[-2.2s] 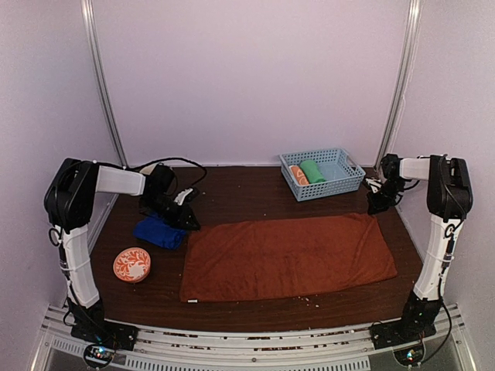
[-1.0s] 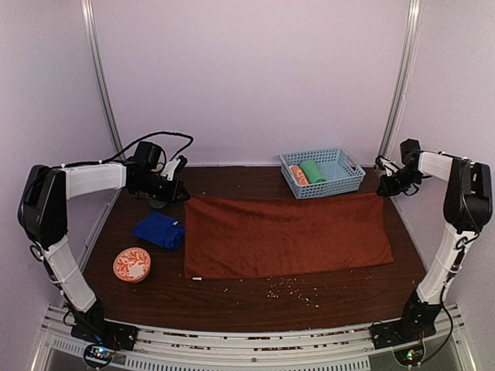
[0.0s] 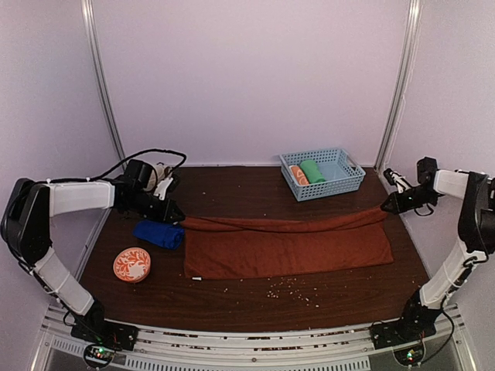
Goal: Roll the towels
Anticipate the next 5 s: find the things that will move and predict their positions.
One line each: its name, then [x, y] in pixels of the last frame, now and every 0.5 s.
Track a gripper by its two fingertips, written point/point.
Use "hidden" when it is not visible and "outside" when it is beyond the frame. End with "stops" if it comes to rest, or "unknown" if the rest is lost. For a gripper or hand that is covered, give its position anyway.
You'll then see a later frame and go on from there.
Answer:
rust-red towel: [286, 246] [287, 249] [287, 252] [287, 254] [287, 256] stops
robot's left gripper: [184, 218]/[184, 218] [185, 229]/[185, 229] [185, 243]/[185, 243] [183, 249]/[183, 249] [186, 259]/[186, 259] [181, 257]/[181, 257] [176, 263]/[178, 263] [167, 244]/[175, 244] [176, 247]/[184, 246] [180, 246]/[187, 245] [180, 246]/[187, 246]
robot's right gripper: [382, 207]/[383, 207] [391, 212]/[391, 212] [394, 224]/[394, 224] [393, 239]/[393, 239] [396, 245]/[397, 245] [396, 250]/[397, 249] [396, 259]/[396, 258] [401, 254]/[404, 251] [397, 227]/[403, 225] [383, 232]/[390, 230] [383, 238]/[390, 235]

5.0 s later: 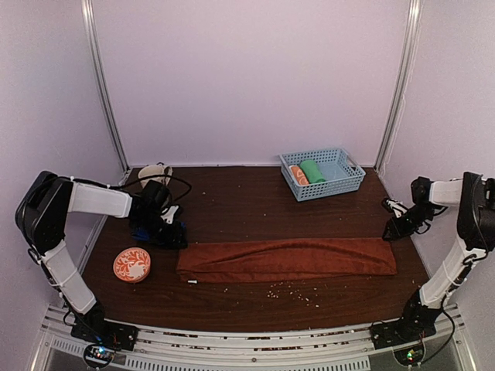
rust-red towel: [286, 260] [287, 259] [287, 219] [285, 204] [286, 237] [288, 243] [289, 237] stops
robot's left gripper: [180, 246]/[187, 246] [185, 245]/[185, 245] [179, 209]/[179, 209] [148, 190]/[148, 190] [154, 221]/[154, 221] [180, 234]/[180, 234] [189, 216]/[191, 216] [183, 205]/[192, 204] [188, 245]/[200, 244] [205, 233]/[214, 232] [196, 228]/[204, 226]
robot's right gripper: [383, 238]/[390, 235] [386, 238]/[386, 238] [398, 200]/[398, 200] [421, 176]/[421, 176] [420, 204]/[420, 204] [394, 229]/[394, 229] [387, 209]/[391, 208] [391, 197]/[398, 195] [375, 241]/[381, 238] [370, 242]/[376, 239] [370, 241]/[376, 238]

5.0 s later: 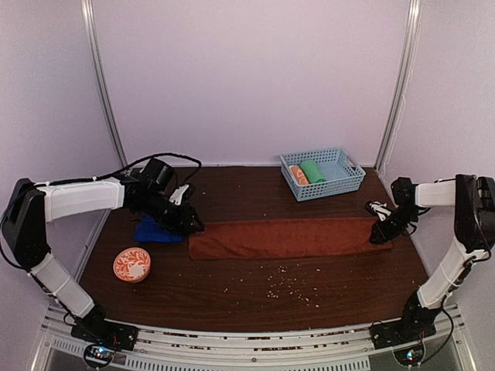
rust-red towel: [289, 238] [289, 238] [289, 238] [289, 238] [289, 238] [287, 236] [285, 234] [285, 235] [285, 235] [286, 234] [303, 231]
robot's left gripper: [196, 231]/[204, 229] [195, 229]/[204, 229] [195, 223]/[205, 225] [193, 225]/[203, 227] [194, 224]/[203, 227] [193, 224]/[201, 227] [187, 224]/[192, 226] [186, 221]/[194, 222] stops
robot's right gripper: [370, 241]/[376, 238] [371, 233]/[377, 230] [376, 227]/[382, 224] [381, 224]/[388, 222] [379, 215]/[388, 213] [380, 215]/[382, 215] [380, 207]/[381, 207] [375, 210]/[383, 209] [373, 222]/[382, 221] [375, 222]/[377, 221] [393, 215]/[394, 215]

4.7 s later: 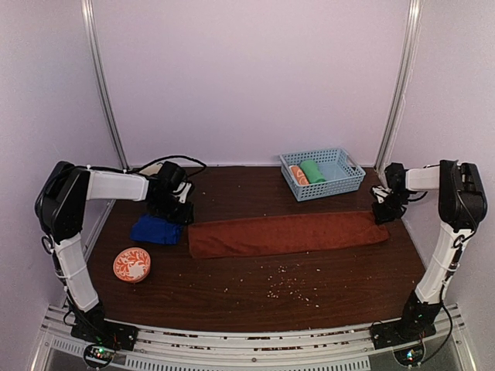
rust-red towel: [287, 234] [311, 230] [303, 230] [290, 232] [277, 233] [269, 233] [264, 234] [261, 236] stops
robot's left gripper: [185, 220]/[193, 221] [185, 220]/[193, 221] [186, 222]/[194, 223] [191, 228]/[198, 229] [194, 238]/[202, 238] [199, 237]/[207, 237] [201, 236]/[208, 236] [201, 236]/[208, 236] [189, 216]/[197, 215] [228, 217]/[233, 217] [214, 252]/[218, 252]
robot's right gripper: [378, 222]/[379, 222] [396, 201]/[397, 201] [363, 202]/[363, 202] [317, 194]/[318, 194] [274, 207]/[274, 207] [243, 209]/[244, 209] [225, 218]/[226, 218] [217, 224]/[220, 225] [219, 206]/[225, 208] [277, 201]/[282, 201] [290, 225]/[295, 224]

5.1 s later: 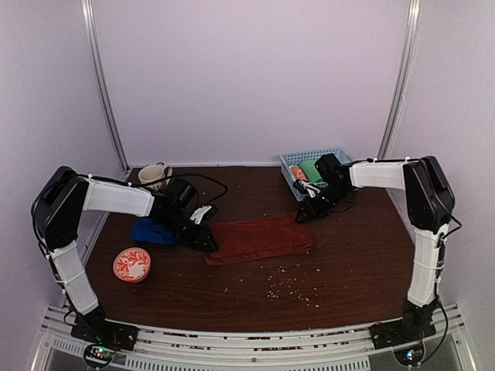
rust-red towel: [259, 240] [259, 240] [263, 237] [290, 221] [303, 207] [289, 197] [264, 207] [300, 243] [300, 244] [300, 244] [292, 245]
robot's left gripper: [213, 249]/[217, 249] [214, 236]/[219, 236] [211, 236]/[217, 236] [211, 236]/[216, 236] [211, 238]/[216, 239] [208, 238]/[213, 239] [197, 240]/[203, 241] [197, 236]/[203, 237] [247, 211]/[251, 212] [256, 236]/[261, 237] [245, 199]/[251, 200]
robot's right gripper: [297, 221]/[304, 220] [301, 227]/[309, 225] [303, 229]/[304, 229] [335, 200]/[335, 200] [335, 177]/[335, 177] [295, 169]/[295, 169] [290, 159]/[290, 159] [357, 233]/[361, 234] [350, 220]/[356, 219] [339, 237]/[345, 235] [297, 269]/[299, 265]

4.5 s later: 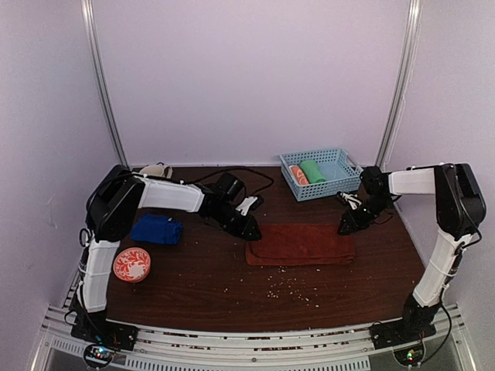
rust-red towel: [300, 244] [293, 245] [285, 245] [283, 244] [272, 246] [272, 246] [272, 246] [271, 246] [270, 253] stops
robot's left gripper: [256, 237]/[261, 238] [247, 203]/[251, 204] [246, 204]/[250, 205] [255, 212]/[259, 213] [254, 201]/[263, 204] [268, 224]/[274, 239] [273, 266]/[275, 282] [274, 282]/[275, 294] [261, 291]/[261, 292] stops
robot's right gripper: [339, 233]/[344, 231] [304, 273]/[307, 269] [318, 235]/[322, 231] [327, 252]/[332, 248] [306, 276]/[309, 270] [320, 251]/[324, 244] [327, 220]/[339, 208] [326, 235]/[333, 224] [318, 257]/[318, 244] [305, 298]/[300, 275] [285, 296]/[284, 282]

